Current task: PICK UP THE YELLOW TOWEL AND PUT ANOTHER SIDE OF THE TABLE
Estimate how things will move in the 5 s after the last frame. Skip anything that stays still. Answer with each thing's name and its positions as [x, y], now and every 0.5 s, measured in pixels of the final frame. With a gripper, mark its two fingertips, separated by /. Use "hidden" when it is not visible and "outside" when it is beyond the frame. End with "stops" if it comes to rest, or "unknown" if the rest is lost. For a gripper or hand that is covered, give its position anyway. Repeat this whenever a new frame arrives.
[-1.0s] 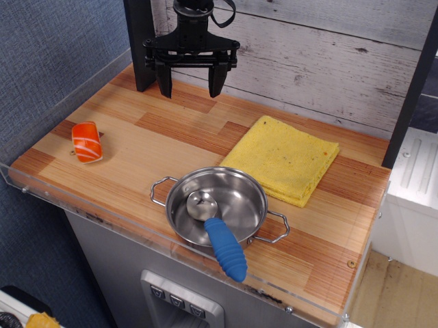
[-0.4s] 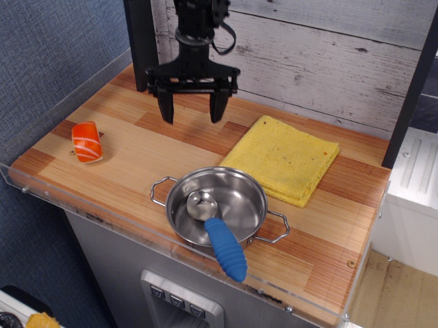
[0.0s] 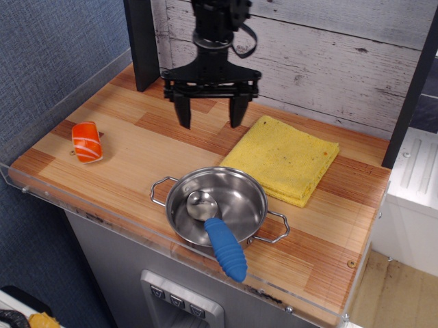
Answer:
folded yellow towel: [281, 159] [281, 159] [281, 159] [277, 157] [257, 152] [233, 138] [209, 124] [194, 119] [191, 116] stops
black robot gripper: [187, 128]/[235, 127] [218, 138]/[268, 141] [255, 156]/[304, 164] [250, 158]/[295, 168] [229, 150]/[270, 162] [206, 137]/[246, 147] [183, 123]/[222, 131] [168, 118]/[207, 124] [166, 107]/[206, 113] [169, 89]/[212, 95] [162, 98]/[209, 105]

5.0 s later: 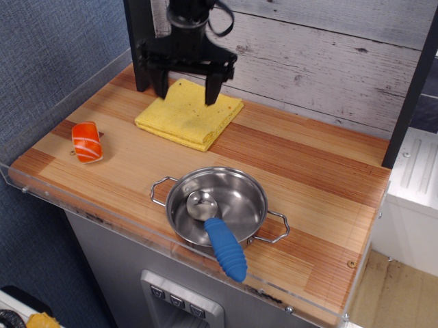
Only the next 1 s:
black robot gripper: [162, 98]/[209, 105] [113, 147]/[165, 150] [79, 193]/[133, 194]

